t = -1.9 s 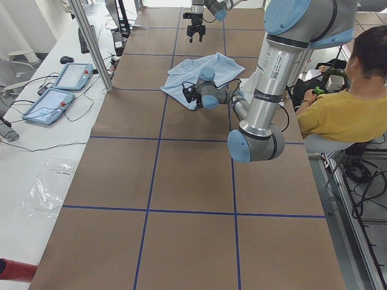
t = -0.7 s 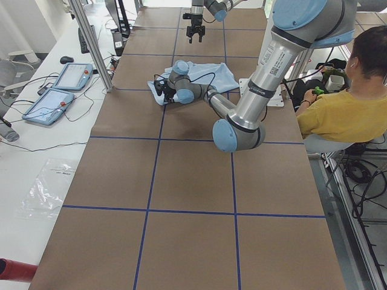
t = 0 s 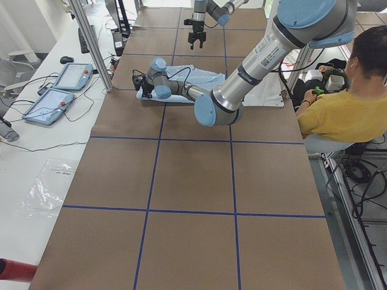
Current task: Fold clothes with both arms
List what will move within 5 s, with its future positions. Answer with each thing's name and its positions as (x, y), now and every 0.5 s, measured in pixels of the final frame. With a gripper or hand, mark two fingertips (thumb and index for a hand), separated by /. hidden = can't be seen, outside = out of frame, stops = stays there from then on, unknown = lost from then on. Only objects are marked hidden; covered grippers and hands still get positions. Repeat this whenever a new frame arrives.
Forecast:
robot's left gripper: (144, 96)/(144, 96) (140, 93)/(140, 91) (144, 98)/(142, 91) (145, 100)/(143, 92) (145, 100)/(143, 92) (145, 99)/(144, 91) (145, 96)/(143, 88) (145, 94)/(143, 86) stops
robot's right gripper: (193, 51)/(201, 49) (197, 62)/(204, 59) (208, 75)/(211, 69) (212, 82)/(210, 73) (211, 81)/(208, 72) (212, 72)/(208, 63) (212, 64)/(208, 56) (204, 70)/(201, 61) (204, 75)/(204, 67) (204, 75)/(210, 70) (208, 75)/(218, 72)

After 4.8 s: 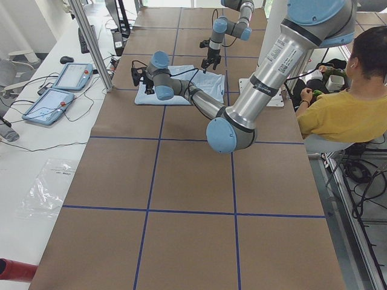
robot's left gripper: (147, 93)/(145, 85) (147, 94)/(145, 86) (147, 95)/(145, 86) (147, 95)/(145, 86) (147, 95)/(145, 86) (147, 95)/(145, 86) (148, 93)/(146, 85) (165, 96)/(162, 88) (201, 98)/(197, 91) (221, 103)/(216, 96) (224, 104)/(219, 97)
robot's right gripper: (205, 74)/(214, 71) (212, 77)/(223, 75) (215, 78)/(226, 76) (216, 79)/(225, 77) (215, 79)/(225, 77) (216, 79)/(222, 78) (218, 79)/(218, 79) stops

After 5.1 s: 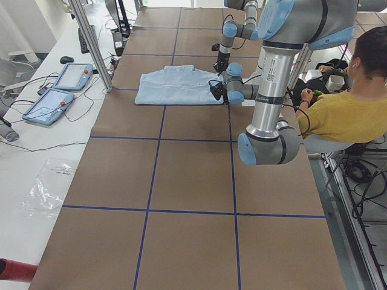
light blue shirt: (180, 86) (179, 86) (179, 86) (181, 86) (181, 86) (177, 86) (174, 86) (171, 86) stops
robot's left gripper: (224, 104)/(219, 98) (223, 105)/(220, 99) (222, 101)/(222, 101) (224, 84)/(224, 84) (215, 73)/(215, 72) (184, 77)/(184, 77) (163, 86)/(163, 86) (154, 96)/(154, 96) (148, 99)/(148, 98) (145, 103)/(142, 93) (146, 111)/(147, 101)
robot's right gripper: (219, 77)/(219, 77) (219, 77)/(219, 77) (219, 77)/(219, 77) (221, 69)/(221, 69) (215, 53)/(215, 53) (196, 55)/(196, 55) (174, 65)/(175, 65) (160, 73)/(160, 73) (152, 73)/(154, 72) (145, 70)/(154, 66) (150, 56)/(158, 51)

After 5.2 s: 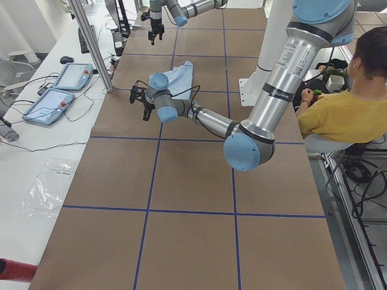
robot's left gripper: (145, 118)/(147, 108) (136, 139)/(142, 128) (136, 165)/(145, 152) (145, 181)/(156, 164) (145, 181)/(157, 164) (148, 183)/(160, 165) (150, 182)/(162, 165) (152, 182)/(164, 165) (157, 186)/(169, 168) (152, 182)/(164, 165) (151, 181)/(164, 164)
robot's right gripper: (154, 46)/(161, 42) (164, 24)/(167, 19) (176, 13)/(178, 8) (184, 10)/(185, 6) (185, 11)/(186, 7) stops

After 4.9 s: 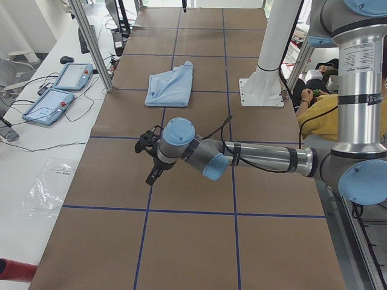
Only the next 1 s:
person's left hand: (313, 92)/(310, 89) (315, 92)/(314, 88) (317, 91)/(318, 87)

